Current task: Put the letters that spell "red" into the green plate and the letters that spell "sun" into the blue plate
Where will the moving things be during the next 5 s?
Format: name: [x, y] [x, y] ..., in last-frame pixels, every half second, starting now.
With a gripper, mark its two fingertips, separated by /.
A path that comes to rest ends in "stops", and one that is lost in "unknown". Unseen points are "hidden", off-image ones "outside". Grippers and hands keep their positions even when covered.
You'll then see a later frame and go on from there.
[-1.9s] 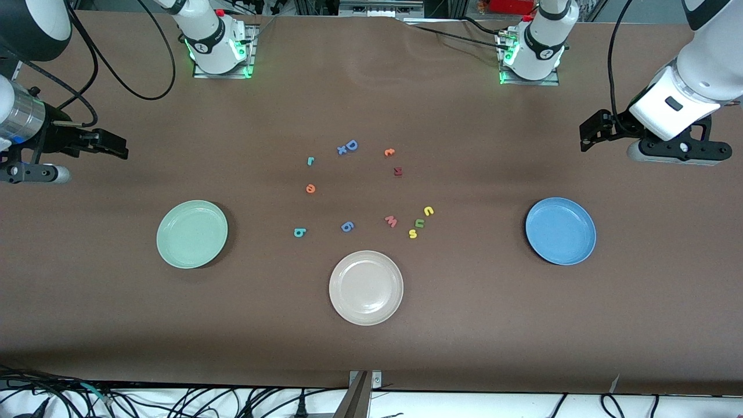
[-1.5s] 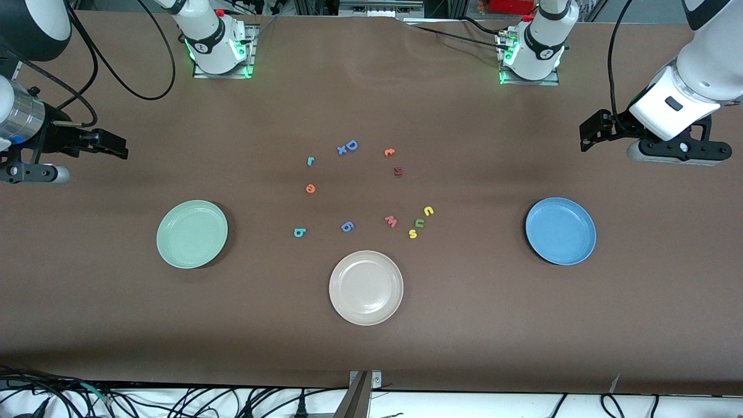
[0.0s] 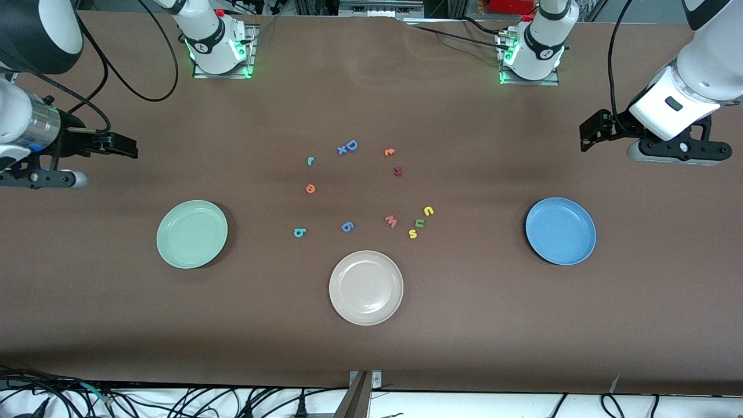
robot's left gripper: [583, 147]/[630, 150] [574, 151]/[619, 155] [513, 190]/[551, 198] [457, 221]/[489, 231] [424, 226]/[453, 237] [408, 217]/[435, 228] [412, 218]/[430, 225] [422, 226]/[430, 229] [459, 230]/[468, 233] [537, 235]/[546, 239] [559, 228]/[567, 232]
robot's right gripper: [92, 153]/[135, 154] [130, 161]/[170, 160] [166, 174]/[203, 176] [216, 193]/[251, 200] [261, 195]/[291, 204] [285, 185]/[313, 193] [295, 177]/[322, 185] [295, 179]/[321, 187] [297, 181]/[320, 187] [299, 184]/[320, 190] [303, 186]/[319, 190]

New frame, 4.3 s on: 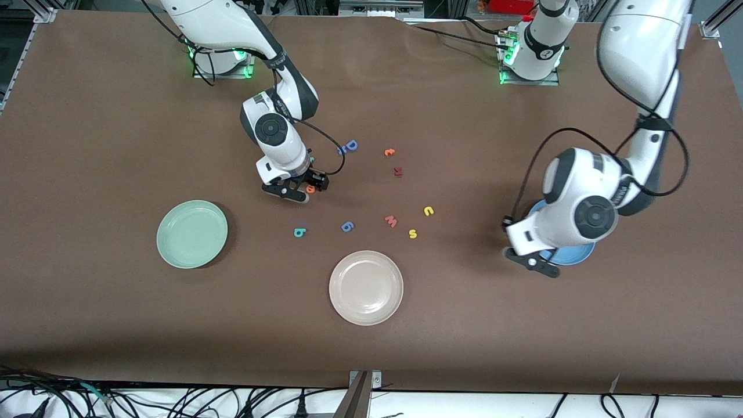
orange letter e: [310, 188] [310, 188] [310, 188] [310, 188] hidden hidden hidden [196, 240] stops
robot's left gripper: [508, 232]/[517, 236] [561, 230]/[569, 235] [552, 225]/[564, 232] [529, 220]/[554, 239] [486, 220]/[512, 239] [433, 228]/[462, 241] [414, 233]/[441, 245] [407, 227]/[428, 238] [409, 228]/[423, 235] [408, 228]/[423, 235] [406, 228]/[414, 233]
robot's right gripper: [299, 183]/[320, 189] [301, 186]/[319, 191] [305, 186]/[317, 190] [306, 187]/[315, 190] [303, 187]/[311, 190] [280, 196]/[289, 199] [228, 213]/[238, 215] [191, 227]/[201, 228] [182, 235]/[209, 236] [206, 234]/[238, 239] [247, 231]/[276, 241]

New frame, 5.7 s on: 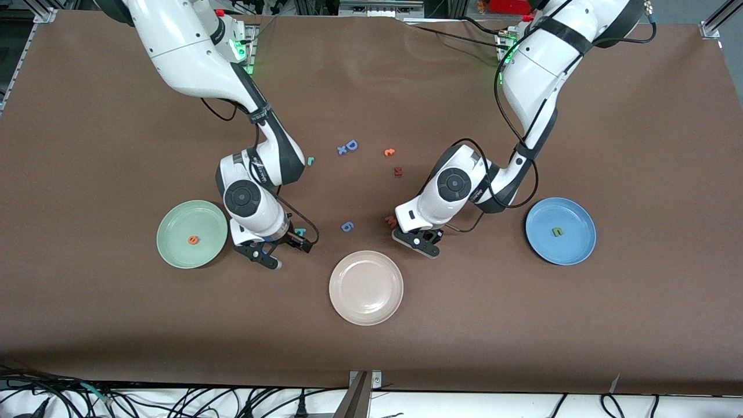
robot's left gripper: [410, 232]/[414, 235] [422, 240]/[426, 242] [451, 240]/[455, 242] [525, 239]/[529, 240] [546, 224]/[551, 227] [526, 216]/[547, 229] [482, 202]/[510, 213] [429, 197]/[460, 203] [417, 209]/[446, 213] [415, 204]/[441, 208] [423, 207]/[437, 209]
robot's right gripper: [278, 235]/[304, 248] [287, 234]/[309, 245] [293, 231]/[312, 240] [297, 232]/[306, 236] [293, 227]/[301, 232] [258, 236]/[268, 240] [212, 237]/[223, 239] [196, 229]/[207, 231] [189, 228]/[199, 229] [185, 227]/[200, 228] [177, 223]/[208, 226]

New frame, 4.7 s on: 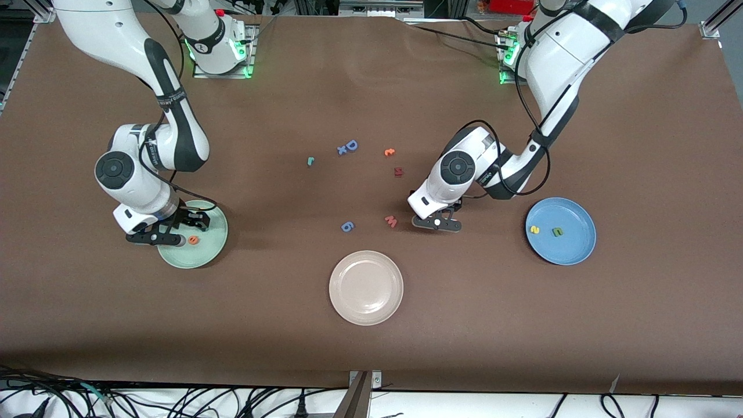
robot's left gripper: [418, 205]/[441, 208] [426, 208]/[434, 209] [444, 217]/[452, 218] [499, 224]/[508, 226] [547, 218]/[556, 221] [543, 211]/[559, 218] [532, 210]/[561, 224] [541, 192]/[577, 209] [579, 172]/[623, 188] [604, 170]/[650, 180] [591, 159]/[637, 166]
robot's right gripper: [179, 226]/[203, 228] [192, 216]/[222, 221] [247, 194]/[275, 203] [275, 178]/[300, 190] [293, 165]/[316, 178] [298, 159]/[321, 173] [306, 158]/[323, 169] [310, 161]/[320, 167] stops

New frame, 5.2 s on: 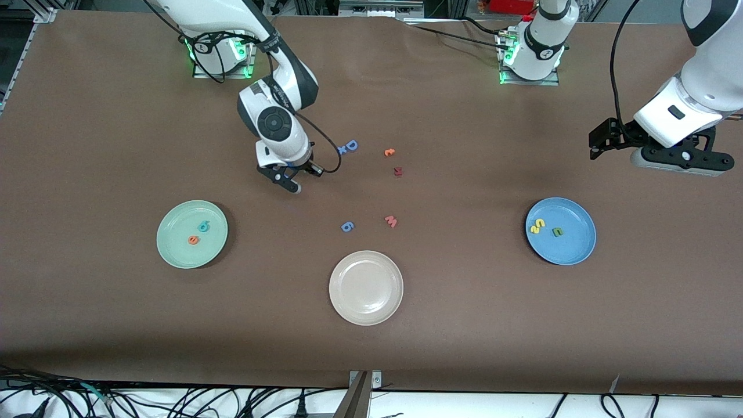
robot's right gripper: [305, 168]/[310, 171] [256, 189]/[262, 191] [207, 201]/[213, 202] [166, 209]/[175, 209] [150, 209]/[184, 209] [163, 193]/[198, 197] [164, 172]/[202, 176] [141, 147]/[181, 151] [109, 131]/[152, 137] [87, 127]/[131, 132] [86, 131]/[130, 135]

